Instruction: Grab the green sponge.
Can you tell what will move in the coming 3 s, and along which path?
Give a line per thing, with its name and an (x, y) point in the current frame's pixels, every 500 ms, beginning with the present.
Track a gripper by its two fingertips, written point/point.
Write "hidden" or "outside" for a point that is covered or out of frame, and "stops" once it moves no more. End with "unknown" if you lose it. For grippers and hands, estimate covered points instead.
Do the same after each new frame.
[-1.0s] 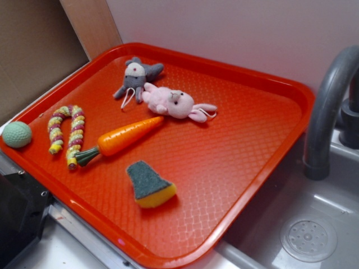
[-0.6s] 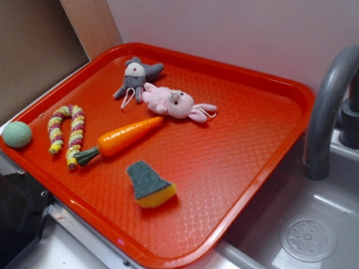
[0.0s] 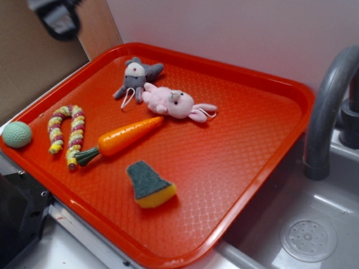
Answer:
green and yellow sponge: (151, 186) (151, 186) (150, 186) (148, 188) (137, 137) (122, 73) (114, 35)
black robot gripper: outside (112, 107)/(144, 85) (128, 161)/(160, 137) (138, 187)/(159, 172) (131, 142)/(147, 129) (120, 78)/(132, 67) (114, 40)/(123, 29)

